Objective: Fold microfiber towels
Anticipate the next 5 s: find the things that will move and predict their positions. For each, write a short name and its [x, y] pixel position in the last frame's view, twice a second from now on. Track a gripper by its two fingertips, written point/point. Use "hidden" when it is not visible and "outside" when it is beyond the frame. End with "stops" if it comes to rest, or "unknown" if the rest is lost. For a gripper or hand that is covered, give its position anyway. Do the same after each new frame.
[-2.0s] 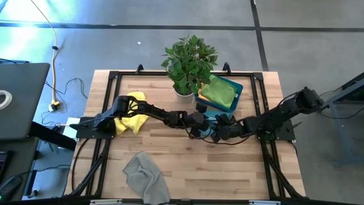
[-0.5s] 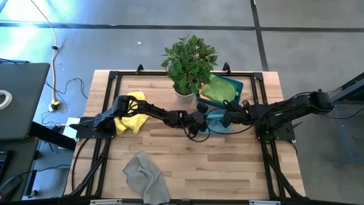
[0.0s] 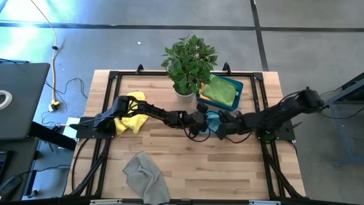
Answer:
blue microfiber towel: [213, 122] [214, 129] [213, 139] [215, 144] [216, 145] [217, 147] [215, 157] [215, 160] stops
robot's left gripper: [207, 117]/[207, 117] [205, 118]/[205, 118] [204, 118]/[203, 122] [203, 120]/[203, 123] [211, 142]/[210, 147] [203, 146]/[203, 152] [200, 159]/[200, 165] [203, 161]/[204, 167] stops
robot's right gripper: [220, 125]/[223, 122] [218, 138]/[220, 136] [220, 152]/[223, 149] [223, 158]/[225, 154] [224, 153]/[226, 150] [228, 154]/[231, 152] [229, 153]/[233, 150] [229, 155]/[235, 151] [229, 157]/[235, 154] [230, 154]/[236, 152] [226, 164]/[232, 162]

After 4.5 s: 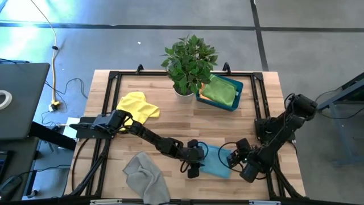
blue microfiber towel: [215, 161] [215, 161] [215, 161] [214, 160] [212, 158] [206, 155] [200, 136] [206, 111] [216, 101] [234, 97] [248, 95]
robot's left gripper: [204, 160]/[204, 166] [203, 160]/[203, 166] [204, 160]/[204, 166] [204, 160]/[204, 166] [205, 157]/[205, 163] [200, 156]/[200, 163] [188, 152]/[188, 159] [182, 146]/[182, 152] [177, 143]/[177, 150] [175, 141]/[176, 147] [176, 140]/[176, 146]
robot's right gripper: [230, 154]/[236, 152] [226, 164]/[232, 162] [224, 162]/[228, 161] [225, 158]/[225, 158] [224, 157]/[224, 157] [215, 152]/[215, 152] [210, 132]/[210, 132] [216, 103]/[216, 103] [225, 88]/[225, 88] [247, 87]/[247, 87] [257, 83]/[257, 83]

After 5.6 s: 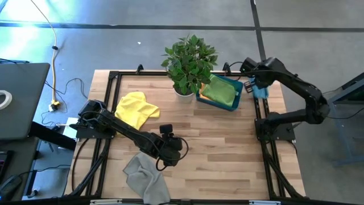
blue microfiber towel: [259, 89] [244, 93] [229, 90] [218, 89] [218, 89] [218, 90] stops
robot's right gripper: [263, 83]/[263, 83] [239, 88]/[239, 88] [217, 87]/[217, 87] [204, 82]/[204, 82] [202, 81]/[205, 79] [223, 97]/[224, 93] [222, 96]/[222, 92] [221, 97]/[221, 97] [219, 103]/[219, 103] [223, 105]/[225, 101] [224, 103]/[226, 98]

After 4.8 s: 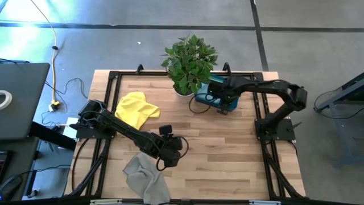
grey microfiber towel: [147, 179] [147, 179] [147, 179] [156, 172] [166, 162] [177, 148] [177, 147] [177, 147] [180, 146] [190, 143] [194, 143]
robot's left gripper: [176, 141]/[177, 147] [157, 158]/[158, 164] [141, 176]/[141, 183] [141, 173]/[142, 180] [158, 153]/[159, 159] [178, 135]/[180, 140] [181, 143]/[182, 149] [180, 146]/[179, 153] [180, 141]/[180, 146] [183, 156]/[184, 162] [185, 156]/[186, 163]
robot's right gripper: [225, 104]/[227, 100] [216, 114]/[218, 110] [199, 145]/[199, 140] [199, 148]/[199, 142] [199, 145]/[199, 140] [197, 148]/[197, 143] [186, 158]/[187, 153] [179, 162]/[179, 157] [182, 158]/[183, 153] [198, 156]/[199, 151] [210, 172]/[210, 166]

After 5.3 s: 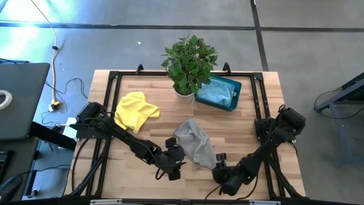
grey microfiber towel: [196, 143] [195, 143] [195, 142] [195, 142] [192, 144] [190, 146] [189, 153] [189, 160] stops
robot's left gripper: [185, 156]/[186, 163] [185, 157]/[186, 163] [183, 164]/[183, 171] [180, 169]/[180, 176] [181, 166]/[181, 172] [184, 160]/[185, 167] [182, 153]/[183, 159] [177, 148]/[179, 154] [175, 149]/[177, 155] [174, 148]/[175, 152] [172, 155]/[172, 155]
robot's right gripper: [213, 176]/[212, 170] [211, 170]/[210, 165] [210, 165]/[210, 161] [209, 168]/[209, 168] [199, 173]/[199, 173] [191, 164]/[191, 164] [191, 160]/[191, 160] [194, 161]/[194, 161] [199, 154]/[199, 154] stops

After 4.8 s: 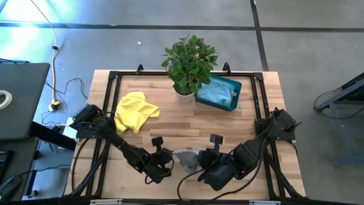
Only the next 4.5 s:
grey microfiber towel: [187, 159] [185, 160] [183, 161] [181, 162] [180, 156] [184, 151] [187, 143] [193, 119] [188, 133] [189, 126]
robot's left gripper: [174, 152]/[174, 152] [168, 154]/[168, 154] [166, 157]/[166, 157] [163, 159]/[163, 159] [156, 145]/[156, 145] [161, 141]/[161, 141] [168, 122]/[168, 122] [168, 111]/[168, 111] [168, 147]/[168, 147] [167, 117]/[167, 117]
robot's right gripper: [200, 156]/[200, 156] [205, 156]/[205, 156] [200, 172]/[200, 172] [189, 177]/[189, 177] [196, 161]/[196, 161] [206, 155]/[206, 155] [210, 129]/[210, 129] [212, 114]/[212, 114] [211, 147]/[211, 147] [214, 120]/[214, 120]

